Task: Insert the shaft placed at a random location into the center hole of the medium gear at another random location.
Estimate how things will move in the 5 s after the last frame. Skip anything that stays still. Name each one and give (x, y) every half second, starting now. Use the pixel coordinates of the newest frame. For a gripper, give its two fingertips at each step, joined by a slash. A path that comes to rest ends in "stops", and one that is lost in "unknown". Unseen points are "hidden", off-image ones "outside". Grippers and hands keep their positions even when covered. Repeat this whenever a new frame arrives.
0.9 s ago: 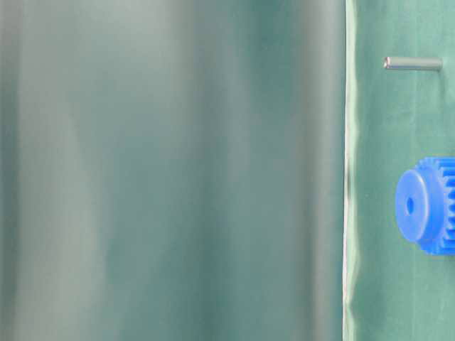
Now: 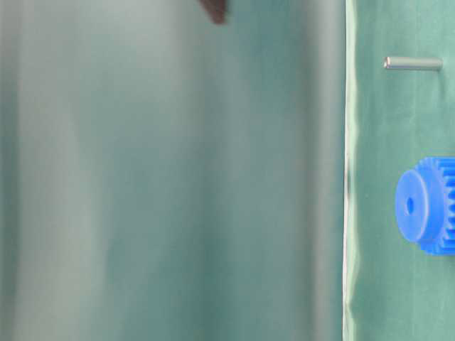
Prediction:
silver metal shaft: (413, 63) (413, 63) (413, 63) (413, 63) (413, 63) (380, 66) (353, 70) (351, 88) (353, 164) (355, 204) (374, 208)
black robot gripper: (221, 23)/(216, 18) (303, 46)/(290, 41) (384, 69)/(364, 64) (395, 73)/(382, 70) (392, 73)/(384, 71) (358, 76)/(352, 74) (331, 79)/(326, 77) (329, 99)/(323, 96) (329, 175)/(324, 171) (331, 216)/(325, 212) (351, 221)/(344, 216)

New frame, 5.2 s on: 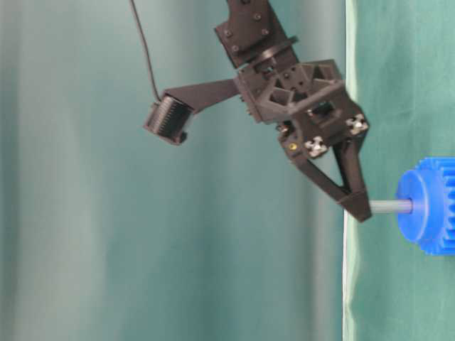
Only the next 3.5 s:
silver metal shaft: (388, 207) (412, 207) (423, 207) (427, 207) stops
black robot gripper: (365, 220)/(358, 215) (389, 220)/(382, 215) (401, 221)/(394, 216) (406, 222)/(398, 217) (385, 225)/(366, 211) (311, 221)/(295, 206) (301, 190)/(286, 176) (283, 104)/(269, 96)

